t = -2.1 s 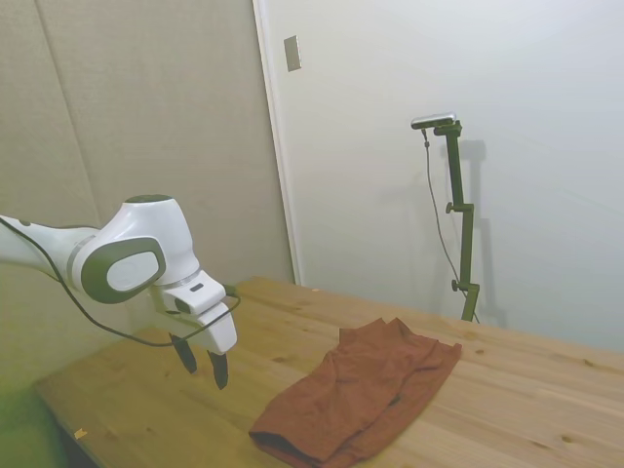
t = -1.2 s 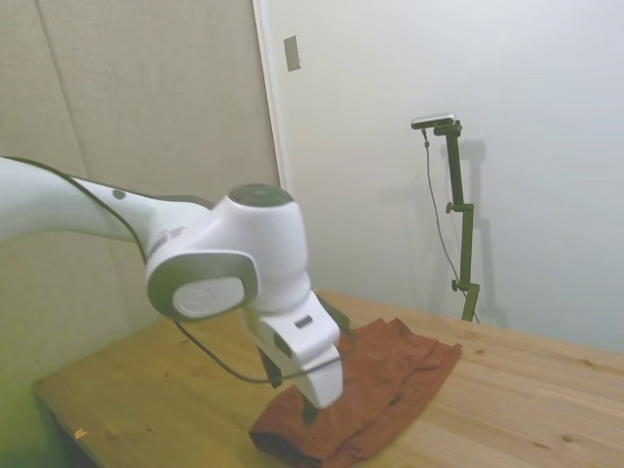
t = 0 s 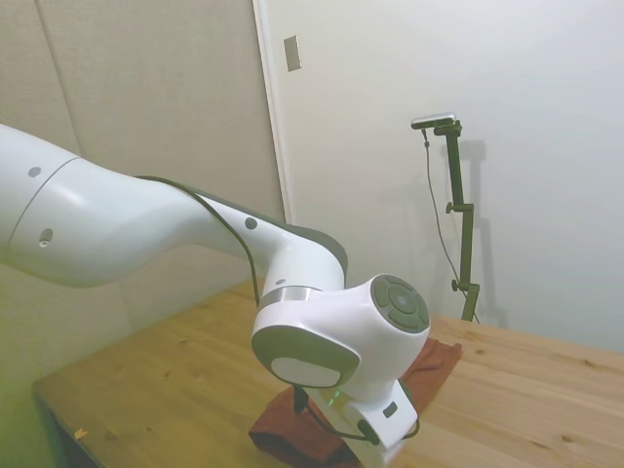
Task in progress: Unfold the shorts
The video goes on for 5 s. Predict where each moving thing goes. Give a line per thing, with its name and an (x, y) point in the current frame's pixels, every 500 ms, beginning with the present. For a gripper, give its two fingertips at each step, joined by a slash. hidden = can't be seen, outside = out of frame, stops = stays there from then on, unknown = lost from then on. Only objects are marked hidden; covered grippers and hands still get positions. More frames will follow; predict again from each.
rust-brown shorts: (353, 394) (353, 394) (351, 394) (348, 393) (343, 390) (338, 388) (333, 388) (328, 389) stops
gripper: (335, 460)/(302, 416) (333, 458)/(301, 415) (324, 447)/(305, 422) (305, 423)/(301, 419) (280, 386)/(280, 386) (253, 355)/(253, 355) (231, 348)/(231, 348) (216, 354)/(216, 354) (234, 353)/(220, 345) (336, 350)/(313, 332) (406, 358)/(387, 328)

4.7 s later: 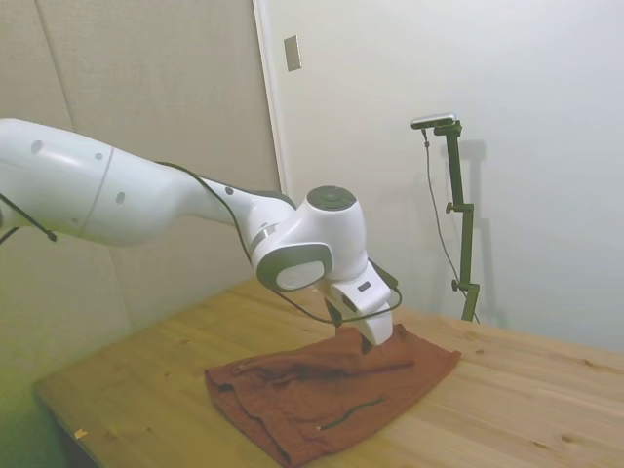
gripper: (366, 352)/(342, 327) (415, 353)/(398, 323) (399, 348)/(384, 320) (388, 351)/(374, 323) (385, 349)/(376, 329) (382, 342)/(379, 336) (380, 339)/(380, 339) (378, 336)/(378, 336) (351, 307)/(351, 307) (327, 287)/(327, 287) (312, 283)/(312, 283)

